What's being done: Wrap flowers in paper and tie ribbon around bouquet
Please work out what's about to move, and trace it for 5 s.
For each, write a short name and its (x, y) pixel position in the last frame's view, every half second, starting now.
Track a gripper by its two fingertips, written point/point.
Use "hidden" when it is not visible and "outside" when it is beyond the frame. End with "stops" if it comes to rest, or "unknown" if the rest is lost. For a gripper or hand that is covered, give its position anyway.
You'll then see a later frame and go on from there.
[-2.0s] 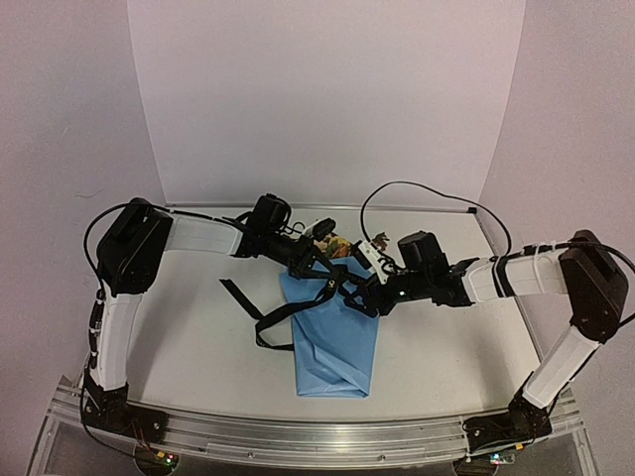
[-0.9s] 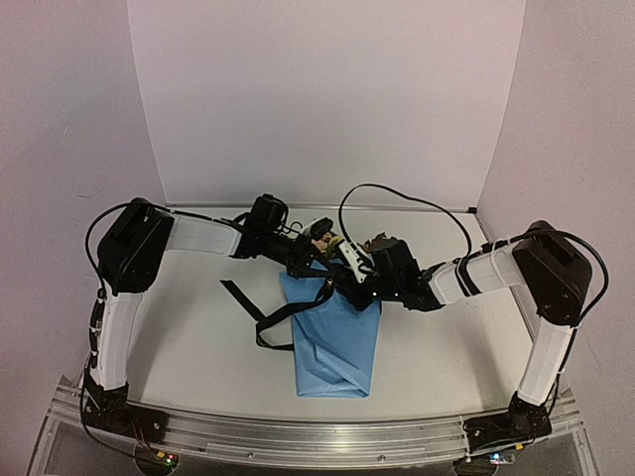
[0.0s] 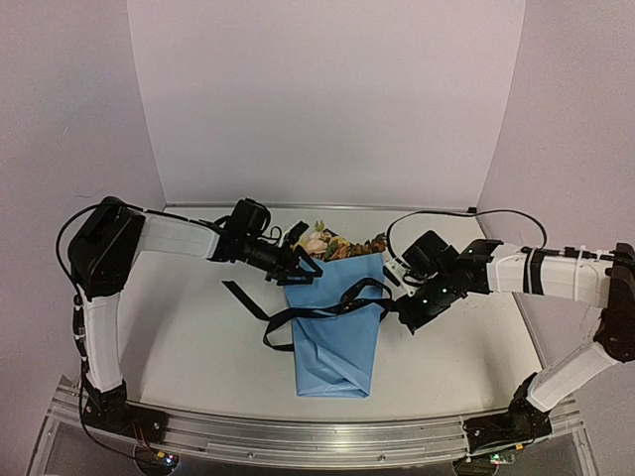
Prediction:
black ribbon: (314, 312) (317, 317) (319, 318) (321, 318) (321, 312) (306, 309) (311, 314) (318, 316) (323, 316) stops
left gripper: (322, 273)/(313, 282) (271, 281)/(249, 293) (277, 295)/(260, 312) (284, 309)/(272, 332) (264, 310)/(259, 316) (211, 306)/(208, 309) (191, 284)/(188, 287) (229, 289)/(220, 295) (279, 303)/(263, 311) (303, 317)/(296, 325) (304, 328)/(305, 338)
right gripper: (395, 308)/(398, 302) (400, 316)/(403, 309) (395, 314)/(398, 307) (390, 311)/(393, 304) (394, 309)/(397, 303) (427, 312)/(429, 306) (450, 316)/(453, 312) (452, 311)/(457, 308) (451, 304)/(457, 302) (450, 300)/(456, 299) (448, 299)/(454, 298)

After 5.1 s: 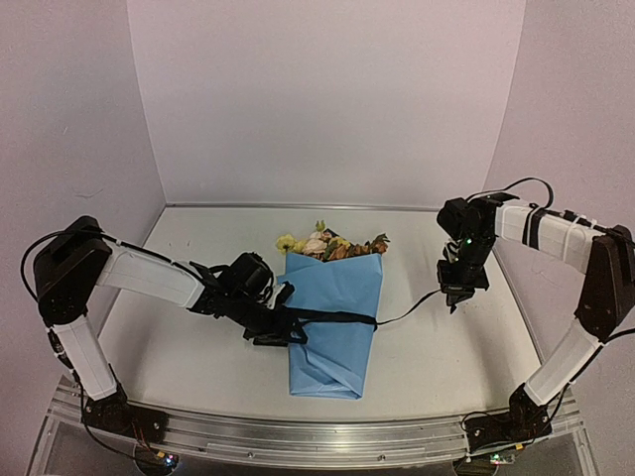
black ribbon: (327, 316) (327, 316) (333, 316) (339, 316) (343, 316) (341, 313) (341, 319) (343, 318) (345, 319) stops
left gripper: (304, 330)/(306, 341) (296, 334)/(296, 342) (296, 333)/(296, 341) (297, 332)/(297, 340) (297, 331)/(297, 339) (291, 328)/(291, 336) (287, 331)/(287, 339) (287, 331)/(287, 338) (285, 331)/(285, 338) (290, 324)/(288, 332) (294, 316)/(289, 326)
right gripper: (447, 298)/(453, 297) (446, 300)/(452, 299) (453, 298)/(458, 297) (459, 296)/(465, 295) (463, 293)/(469, 292) (461, 285)/(467, 285) (461, 313)/(467, 312) (470, 303)/(476, 302) (481, 303)/(488, 302) (478, 305)/(498, 304) (475, 306)/(506, 305)

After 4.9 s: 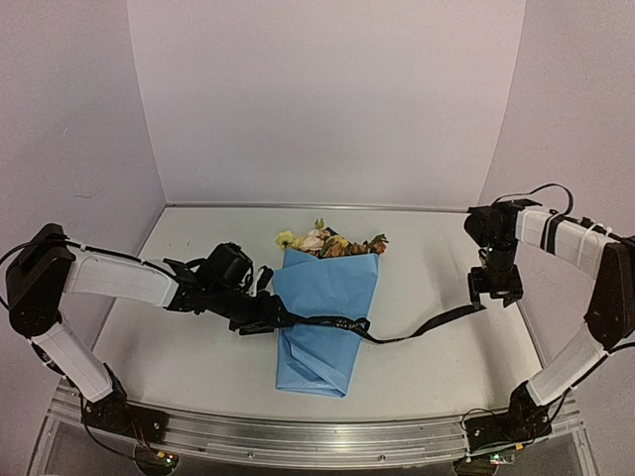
bouquet in blue paper: (323, 308) (323, 308) (323, 308) (323, 308) (323, 308) (323, 308) (323, 308) (326, 307) (329, 293) (327, 287) (321, 290)
black ribbon: (347, 323) (344, 323) (327, 321) (325, 320) (325, 320) (325, 320) (325, 320) (328, 314) (328, 305) (322, 305) (317, 311)
left gripper: (295, 317)/(291, 326) (283, 304)/(268, 316) (269, 292)/(251, 308) (268, 292)/(244, 311) (269, 305)/(244, 322) (271, 319)/(245, 332) (275, 325)/(248, 336) (272, 313)/(250, 329) (239, 288)/(230, 300) (208, 284)/(205, 292) (191, 292)/(188, 299)
right gripper: (476, 306)/(506, 305) (460, 301)/(499, 302) (386, 348)/(412, 360) (361, 344)/(384, 361) (366, 343)/(388, 360) (372, 344)/(393, 359) (374, 342)/(395, 358) (381, 317)/(393, 335) (413, 319)/(420, 327) (434, 322)/(439, 327) (442, 327)/(447, 332)

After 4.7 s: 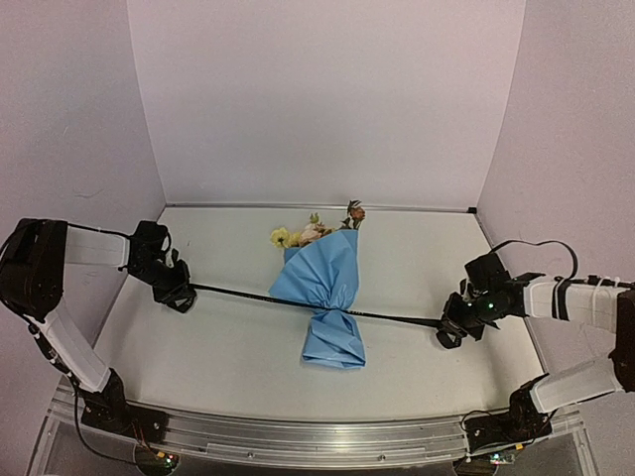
black ribbon: (317, 308) (317, 313) (326, 317) (331, 318) (331, 318) (331, 318) (332, 319) (335, 319) (338, 320) (341, 321) (343, 322)
left gripper: (195, 290)/(192, 297) (188, 293)/(185, 300) (198, 276)/(194, 284) (216, 269)/(204, 281) (223, 282)/(204, 293) (228, 292)/(219, 299) (243, 270)/(238, 275) (260, 244)/(257, 250) (269, 238)/(266, 242) (274, 243)/(271, 247) (297, 266)/(294, 271)
right gripper: (440, 324)/(444, 329) (443, 329)/(449, 334) (440, 331)/(451, 333) (408, 310)/(419, 314) (405, 316)/(417, 321) (396, 316)/(411, 323) (372, 303)/(392, 314) (329, 291)/(353, 306) (274, 283)/(296, 301) (266, 279)/(285, 298) (298, 298)/(312, 310)

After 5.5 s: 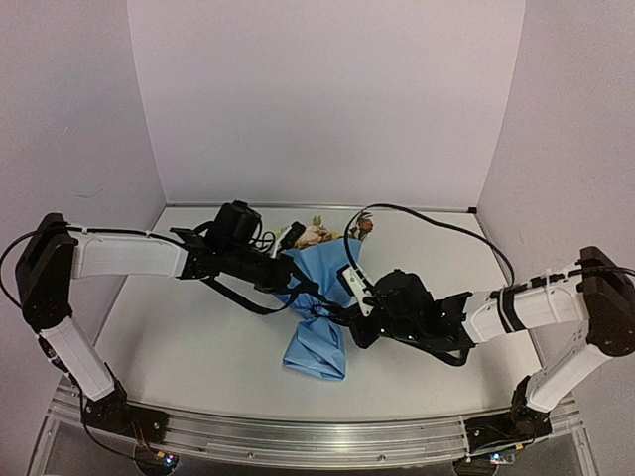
black ribbon: (345, 323) (345, 324) (346, 325) (346, 325) (347, 326) (342, 324) (335, 321) (331, 319) (327, 316) (322, 314) (317, 312)
left gripper: (319, 288)/(316, 293) (342, 317)/(337, 322) (354, 328)/(349, 334) (359, 329)/(353, 335) (364, 329)/(358, 335) (356, 309)/(350, 315) (342, 280)/(335, 285) (328, 272)/(321, 277) (313, 263)/(307, 269) (301, 256)/(295, 262) (296, 253)/(291, 259)
right gripper: (327, 315)/(337, 321) (383, 327)/(393, 343) (414, 338)/(423, 355) (428, 348)/(437, 361) (443, 358)/(452, 366) (428, 328)/(437, 333) (399, 281)/(406, 284) (363, 268)/(369, 271) (326, 255)/(331, 258) (303, 257)/(309, 261) (322, 297)/(330, 305)

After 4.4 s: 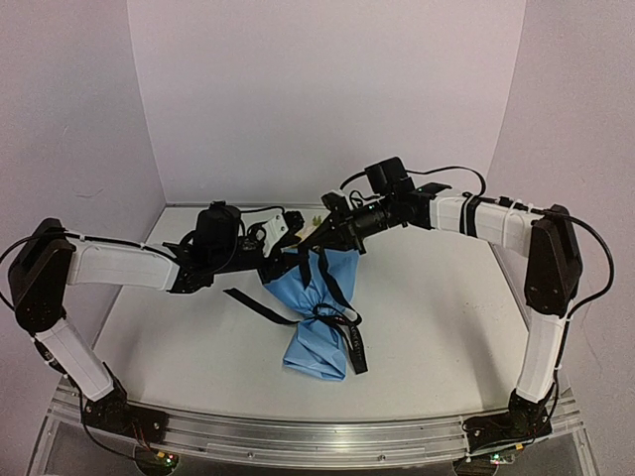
black ribbon: (323, 314) (319, 312) (314, 310) (310, 308) (308, 308) (306, 304) (321, 309) (328, 310) stops
left gripper: (303, 257)/(297, 263) (297, 253)/(292, 259) (292, 250)/(287, 256) (287, 247)/(283, 253) (284, 254)/(280, 259) (289, 266)/(284, 271) (316, 314)/(309, 320) (378, 333)/(367, 342) (382, 315)/(377, 327) (333, 283)/(335, 296) (300, 266)/(307, 278)
right gripper: (299, 246)/(304, 249) (317, 287)/(325, 293) (335, 327)/(346, 337) (352, 365)/(365, 379) (357, 362)/(365, 370) (357, 317)/(364, 324) (337, 267)/(343, 271) (328, 260)/(334, 265) (327, 260)/(332, 265) (315, 267)/(321, 271) (308, 272)/(314, 275)

